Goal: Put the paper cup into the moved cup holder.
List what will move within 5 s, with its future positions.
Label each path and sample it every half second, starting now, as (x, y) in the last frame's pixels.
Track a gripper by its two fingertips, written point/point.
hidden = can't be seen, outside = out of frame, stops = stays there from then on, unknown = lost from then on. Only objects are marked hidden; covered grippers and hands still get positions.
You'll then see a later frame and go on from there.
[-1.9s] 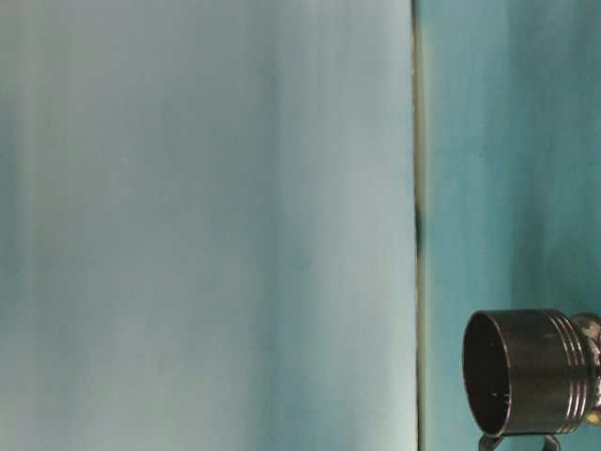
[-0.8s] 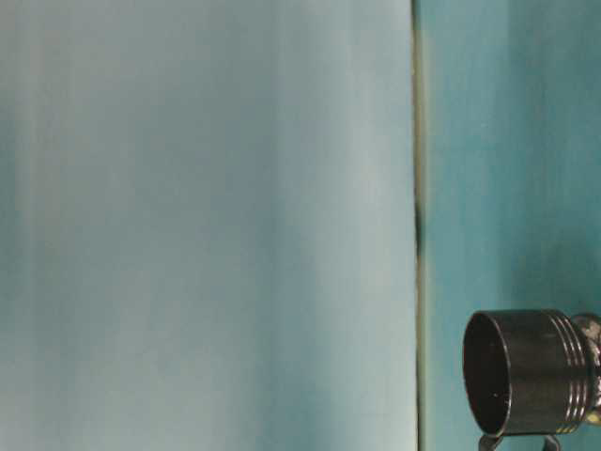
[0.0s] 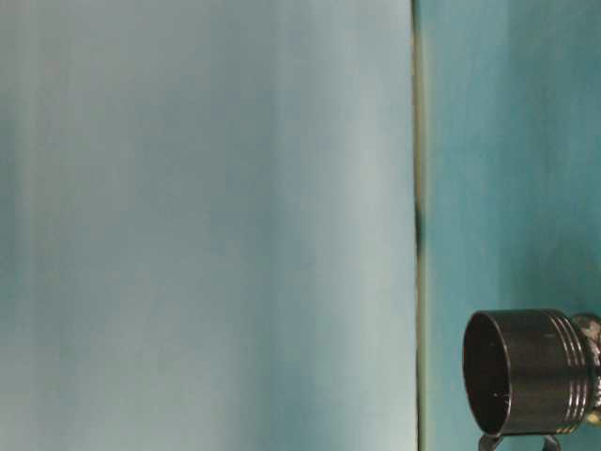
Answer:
black metal cup holder: (535, 374) (535, 374) (535, 374) (535, 374) (531, 365) (510, 335) (447, 235) (504, 170) (548, 204) (556, 203) (559, 197)
left gripper: outside outside (492, 449)/(537, 449) (496, 435)/(542, 448) (497, 422)/(530, 436) (483, 396)/(497, 404) (428, 304)/(439, 310) (481, 242)/(495, 247) (527, 273)/(542, 279) (538, 272)/(555, 279) (542, 267)/(559, 274)

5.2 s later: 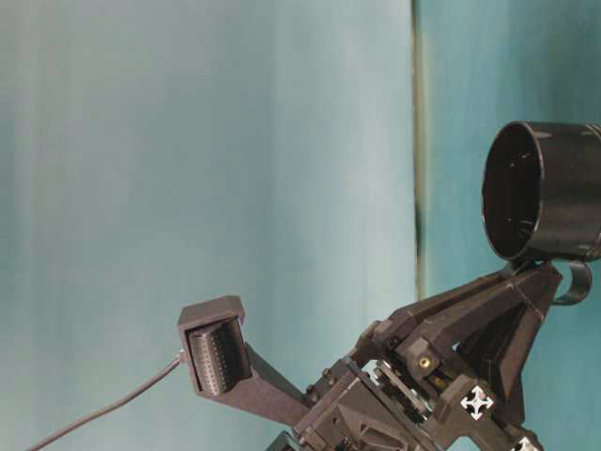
left gripper: (542, 264)/(558, 271) (516, 257)/(571, 265) (463, 288)/(512, 303) (419, 319)/(461, 339) (391, 349)/(426, 374) (389, 350)/(423, 375) (389, 350)/(423, 375) (390, 356)/(423, 381) stops

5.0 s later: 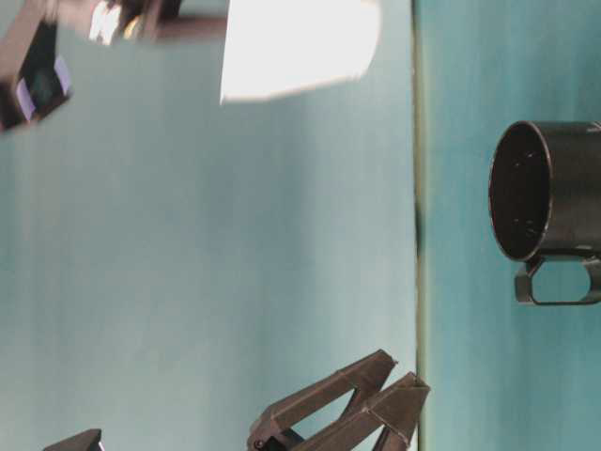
black metal cup holder: (562, 194) (562, 194) (562, 194) (562, 192) (562, 190) (558, 180) (555, 172) (554, 169) stops
white paper cup: (297, 30) (354, 144) (456, 199) (498, 182) (510, 186) (503, 178) (495, 169) (493, 166) stops
right gripper: (269, 19)/(267, 13) (324, 131)/(321, 124) (420, 183)/(416, 177) (477, 167)/(473, 162) (494, 169)/(489, 165) (495, 178)/(472, 153) (472, 194)/(444, 155) (436, 176)/(421, 145) (390, 137)/(386, 114) (304, 84)/(319, 68) (286, 40)/(296, 32)

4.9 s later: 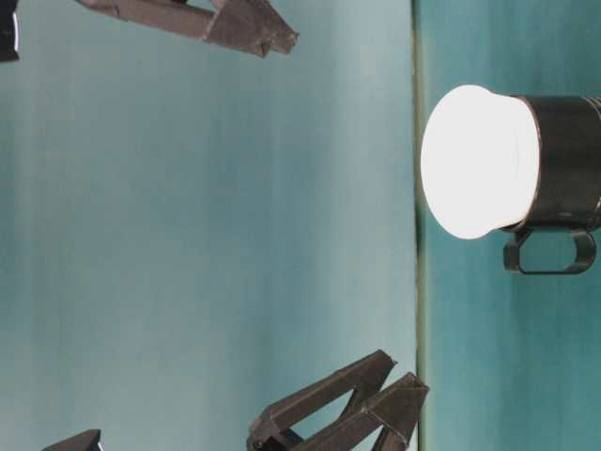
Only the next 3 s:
right gripper: (286, 46)/(297, 38) (285, 17)/(294, 8) (283, 5)/(291, 0) (283, 4)/(291, 0) (290, 2)/(296, 0) stops

